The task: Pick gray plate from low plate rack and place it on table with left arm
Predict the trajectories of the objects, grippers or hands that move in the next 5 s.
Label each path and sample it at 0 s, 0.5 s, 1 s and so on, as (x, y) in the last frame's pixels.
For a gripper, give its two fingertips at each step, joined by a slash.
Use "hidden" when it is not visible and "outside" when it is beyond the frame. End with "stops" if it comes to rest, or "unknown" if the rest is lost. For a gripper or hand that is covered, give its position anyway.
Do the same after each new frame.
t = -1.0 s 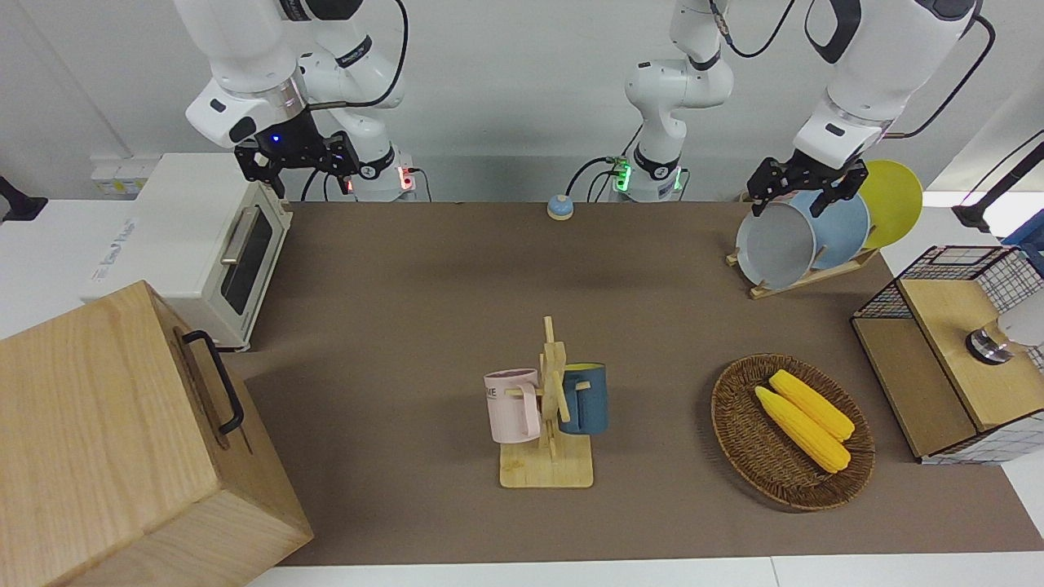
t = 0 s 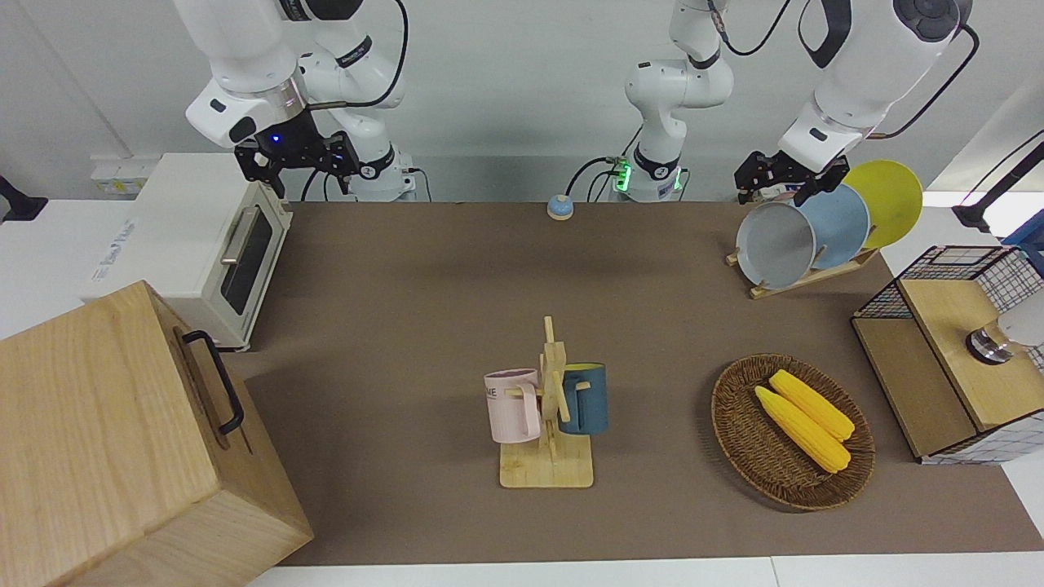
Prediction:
gray plate: (775, 246) (775, 246) (775, 246) (775, 246) (775, 246) (775, 246) (778, 239) (770, 223) (718, 220) (665, 227) (643, 242)
robot's left gripper: (743, 201)/(794, 202) (734, 197)/(782, 197) (778, 208)/(824, 202) (794, 221)/(836, 210) (785, 230)/(821, 219) (796, 229)/(803, 227) (798, 225)/(804, 223) (814, 193)/(820, 191) (744, 206)/(750, 205) (689, 218)/(694, 219) (670, 238)/(674, 239)

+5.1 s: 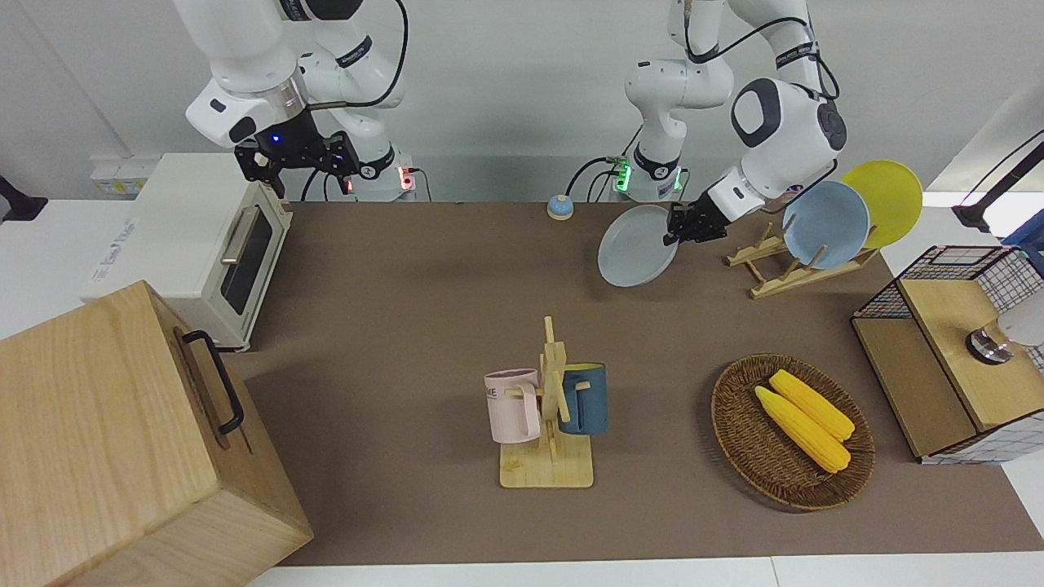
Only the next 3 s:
gray plate: (638, 246) (632, 253) (628, 261) (625, 268) stops
robot's left gripper: (666, 242)/(670, 244) (661, 252)/(665, 254) (655, 251)/(668, 257) (667, 248)/(698, 260) (692, 248)/(730, 256) (723, 223)/(770, 228) (732, 205)/(783, 210)

